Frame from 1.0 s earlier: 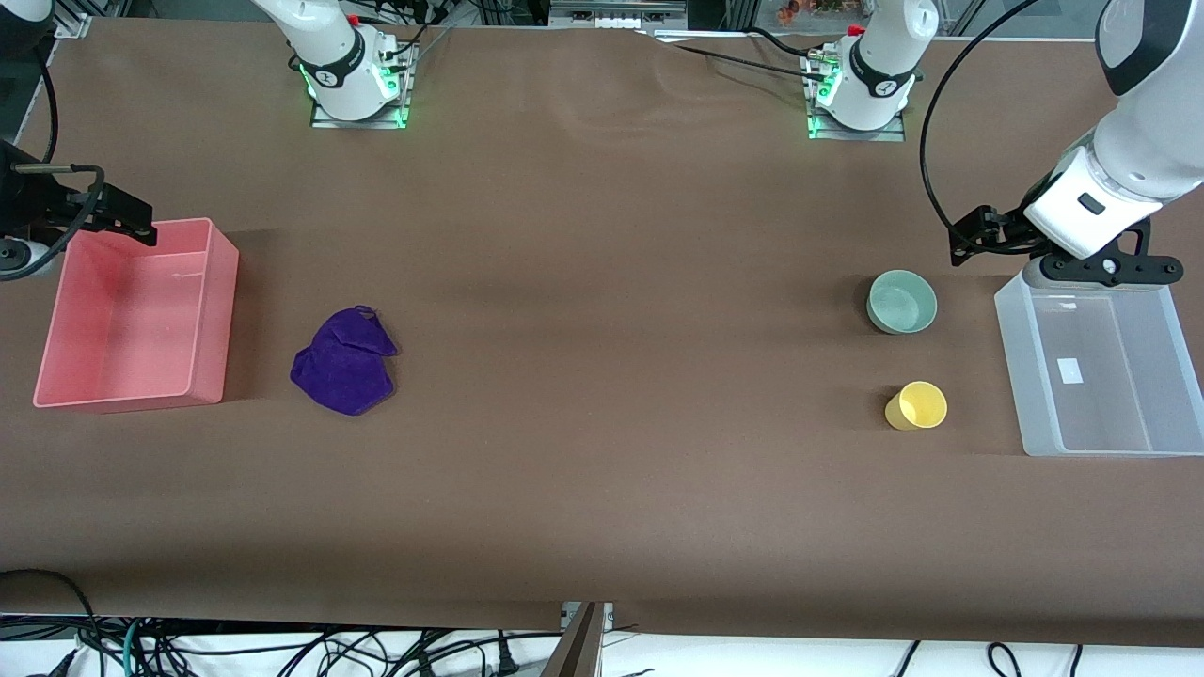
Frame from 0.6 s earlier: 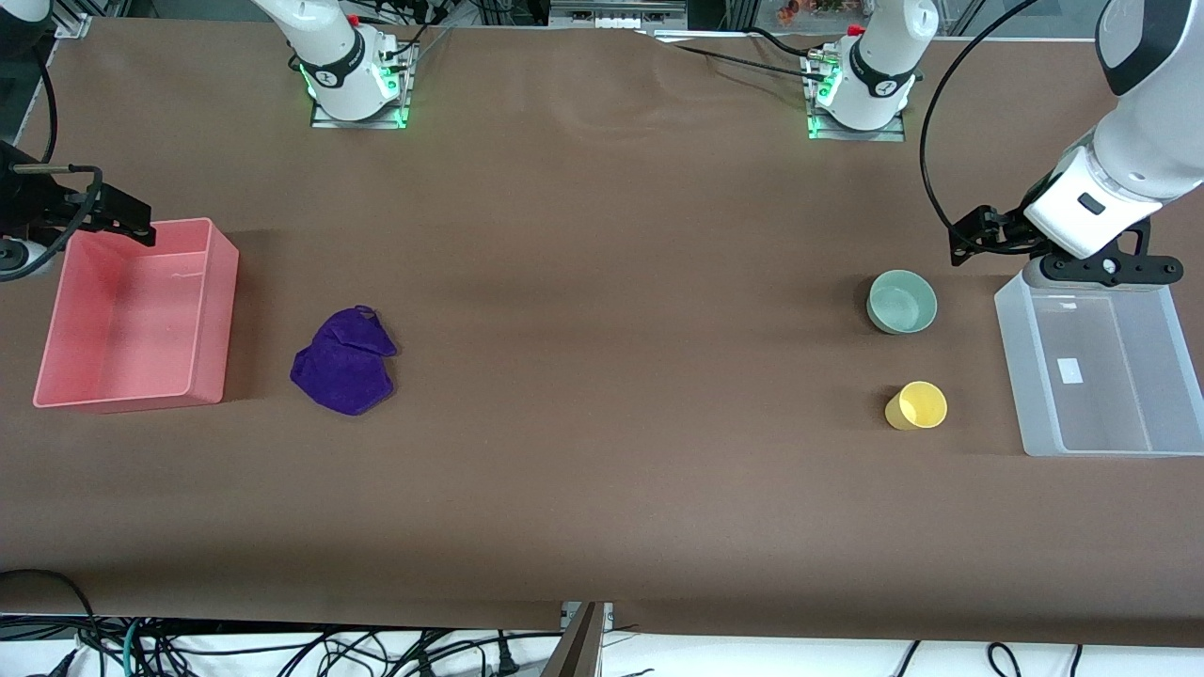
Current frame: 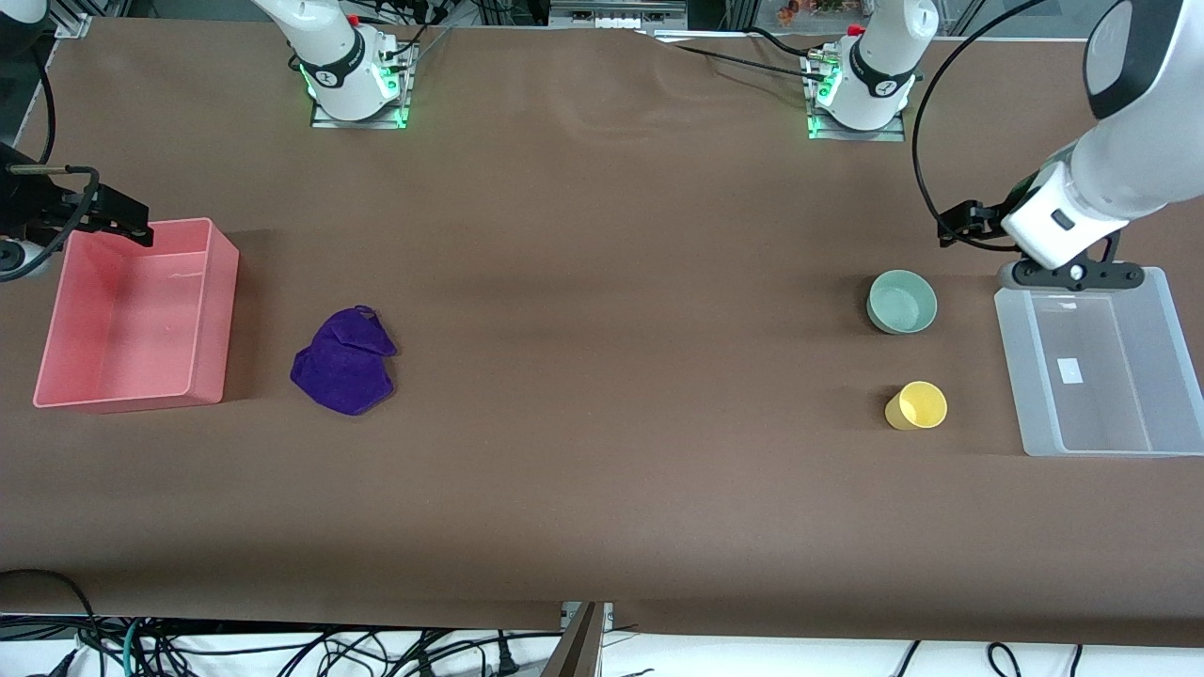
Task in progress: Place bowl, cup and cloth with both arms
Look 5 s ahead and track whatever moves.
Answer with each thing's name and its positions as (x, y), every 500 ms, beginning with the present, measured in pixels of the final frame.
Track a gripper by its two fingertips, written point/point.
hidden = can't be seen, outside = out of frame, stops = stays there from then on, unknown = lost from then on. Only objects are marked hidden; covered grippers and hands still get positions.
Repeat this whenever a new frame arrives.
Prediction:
green bowl: (901, 301) (901, 301) (901, 301) (902, 301) (915, 306) (928, 311) (950, 316) (1069, 324) (1087, 346) (1081, 356) (1080, 357)
purple cloth: (344, 361) (344, 361) (344, 361) (344, 361) (344, 361) (344, 361) (342, 361) (307, 358) (118, 288) (134, 288) (158, 300)
robot's left gripper: (945, 240)/(1014, 242) (925, 255)/(989, 258) (930, 289)/(983, 304) (922, 312)/(969, 328) (909, 308)/(949, 321) (919, 315)/(925, 317) (968, 331)/(970, 332) (1102, 341)/(1104, 342) (1114, 365)/(1116, 366) (1098, 376)/(1120, 388) (1076, 379)/(1128, 415)
robot's right gripper: (64, 242)/(146, 238) (79, 256)/(158, 252) (167, 332)/(231, 326) (262, 363)/(314, 357) (301, 343)/(349, 336) (315, 336)/(359, 329) (335, 336)/(344, 335) (282, 336)/(283, 336) (71, 260)/(73, 260) (79, 258)/(81, 257) (126, 262)/(136, 260)

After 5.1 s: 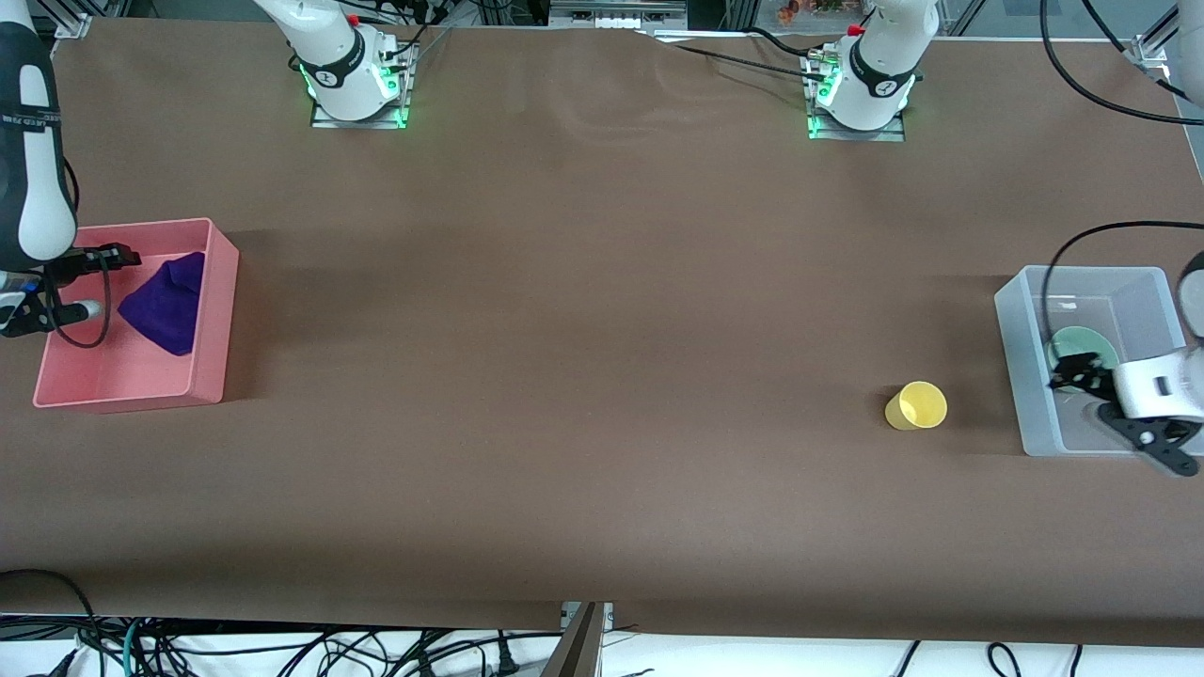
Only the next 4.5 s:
yellow cup: (916, 406) (916, 406) (917, 405) (941, 390) (1104, 352) (1099, 357) (1093, 362) (1088, 367) (1105, 365) (1091, 366)
robot's left gripper: (1051, 384)/(1104, 420) (933, 401)/(983, 408) (923, 407)/(947, 408) (959, 390)/(960, 390) (1130, 359)/(1132, 360) (1146, 368)/(1148, 369) (1107, 369)/(1144, 382) (1067, 365)/(1132, 394) (985, 335)/(1057, 362) (960, 304)/(1030, 331)
robot's right gripper: (118, 264)/(136, 259) (45, 280)/(109, 261) (62, 297)/(140, 282) (25, 267)/(109, 260) (53, 257)/(133, 252) stops

